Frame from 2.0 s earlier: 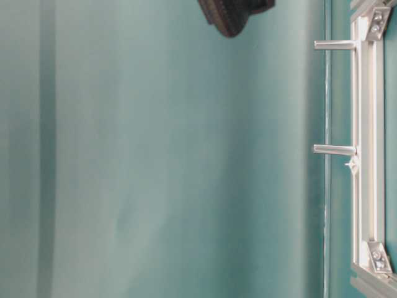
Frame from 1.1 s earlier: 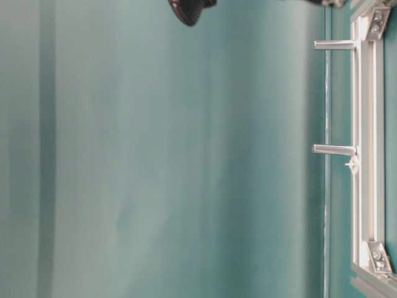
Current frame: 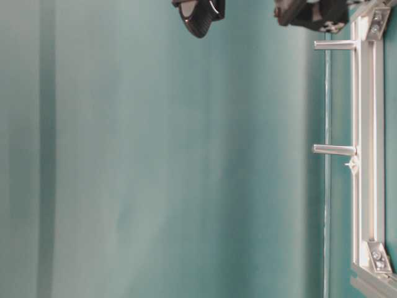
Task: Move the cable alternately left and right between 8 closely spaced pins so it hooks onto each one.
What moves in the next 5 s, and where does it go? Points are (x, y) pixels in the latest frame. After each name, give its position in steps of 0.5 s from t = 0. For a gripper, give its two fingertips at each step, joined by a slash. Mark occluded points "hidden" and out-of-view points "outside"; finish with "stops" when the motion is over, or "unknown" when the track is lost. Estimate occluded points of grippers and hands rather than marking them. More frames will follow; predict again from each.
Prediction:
robot's right gripper: outside outside outside (382, 16)/outside (374, 82)/(378, 63) (378, 104)/(381, 85) outside outside outside outside outside

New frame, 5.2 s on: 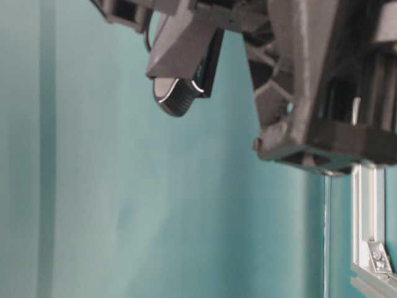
robot's right gripper: outside outside outside outside outside outside outside outside outside (380, 225)/(383, 204) (384, 251)/(389, 230)

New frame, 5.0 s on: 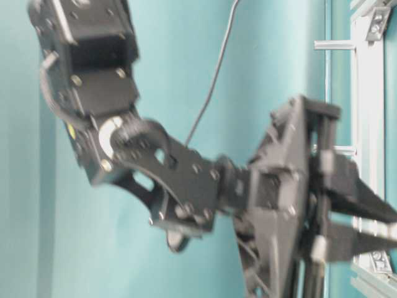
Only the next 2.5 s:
robot's right gripper: (384, 251)/(389, 231) outside/(388, 281) outside outside outside outside

